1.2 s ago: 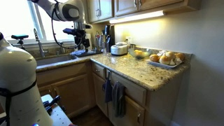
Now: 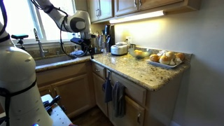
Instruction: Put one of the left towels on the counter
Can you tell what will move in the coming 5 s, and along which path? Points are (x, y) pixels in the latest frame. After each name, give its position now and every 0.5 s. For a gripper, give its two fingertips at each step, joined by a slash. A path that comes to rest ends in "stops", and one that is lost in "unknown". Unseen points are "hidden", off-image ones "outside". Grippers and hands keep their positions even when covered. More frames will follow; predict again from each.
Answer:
gripper: (92, 58)/(86, 56) (97, 67)/(92, 64) (98, 68)/(92, 65) (100, 74)/(94, 72) (103, 80)/(97, 78) (103, 81)/(97, 78) (103, 85)/(97, 82) (105, 88)/(99, 85) (107, 88)/(101, 86) (108, 88)/(104, 86) (107, 87)/(106, 87)

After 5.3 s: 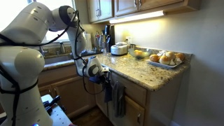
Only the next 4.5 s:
dark blue towel: (108, 91) (107, 91) (104, 90) (102, 89) (102, 85) (105, 79) (111, 73) (116, 66) (119, 64) (121, 65)
gripper: (107, 87)/(106, 87) (105, 86)/(105, 86) (103, 84)/(102, 84) (101, 83)/(100, 83) (101, 78)/(101, 78) (105, 69)/(104, 69) (112, 57)/(112, 58) (119, 55)/(118, 55) (122, 59)/(121, 59) (124, 58)/(120, 58)

